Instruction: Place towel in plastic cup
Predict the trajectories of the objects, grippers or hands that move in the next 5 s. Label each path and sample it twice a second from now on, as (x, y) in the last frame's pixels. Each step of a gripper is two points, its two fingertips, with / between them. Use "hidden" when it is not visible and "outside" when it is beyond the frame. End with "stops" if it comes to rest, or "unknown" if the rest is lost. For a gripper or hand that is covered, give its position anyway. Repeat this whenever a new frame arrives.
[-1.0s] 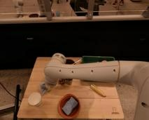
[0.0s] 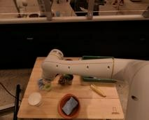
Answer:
blue-grey towel: (41, 84) (40, 82) (40, 82) (39, 82) (39, 82) (41, 84) (41, 86) (41, 86) (41, 86) (42, 85) (44, 85)
robot's right gripper: (45, 83)/(45, 82) (44, 81)/(44, 80) (43, 81)/(43, 80) (43, 80)/(42, 79) (42, 80)/(42, 79) (43, 81)/(42, 81) (42, 84)/(42, 83) (42, 84)/(42, 83) (44, 85)/(42, 83) (48, 88)/(40, 79) (49, 88)/(39, 76)

